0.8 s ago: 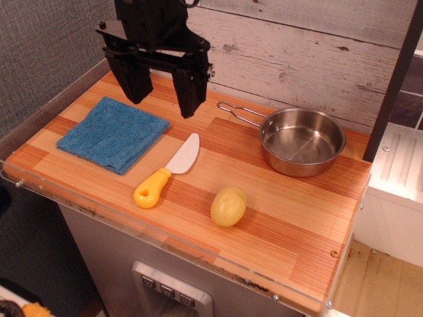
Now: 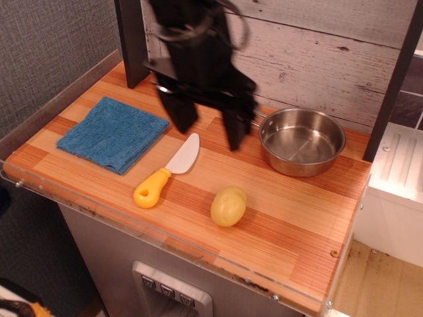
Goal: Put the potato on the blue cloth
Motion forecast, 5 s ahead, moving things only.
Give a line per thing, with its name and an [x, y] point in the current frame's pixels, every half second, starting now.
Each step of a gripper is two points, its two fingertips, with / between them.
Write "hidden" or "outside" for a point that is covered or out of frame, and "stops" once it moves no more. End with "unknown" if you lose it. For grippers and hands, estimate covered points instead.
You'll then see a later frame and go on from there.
yellow potato: [229, 206] [229, 206] [229, 206] [229, 206] [229, 206] [229, 206] [203, 162] [144, 116] [91, 90] [86, 102] [95, 129]
black robot gripper: [186, 129]/[236, 147] [218, 176]/[269, 204] [204, 200]/[256, 226] [199, 206]/[249, 224] [201, 212]/[249, 227] [208, 214]/[246, 226] [184, 171]/[222, 182] [129, 127]/[163, 134] [78, 102]/[109, 107] [71, 109]/[102, 116] [71, 115]/[108, 125]

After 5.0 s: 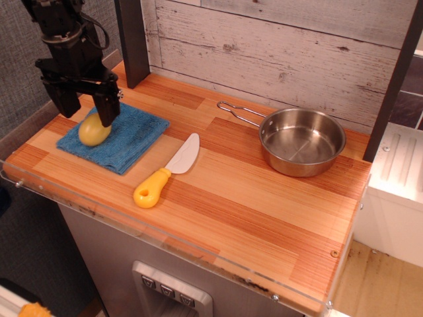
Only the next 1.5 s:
black robot gripper: [71, 115]/[108, 125] [77, 86]/[120, 95] [116, 96]/[163, 107] [140, 106]/[186, 120]

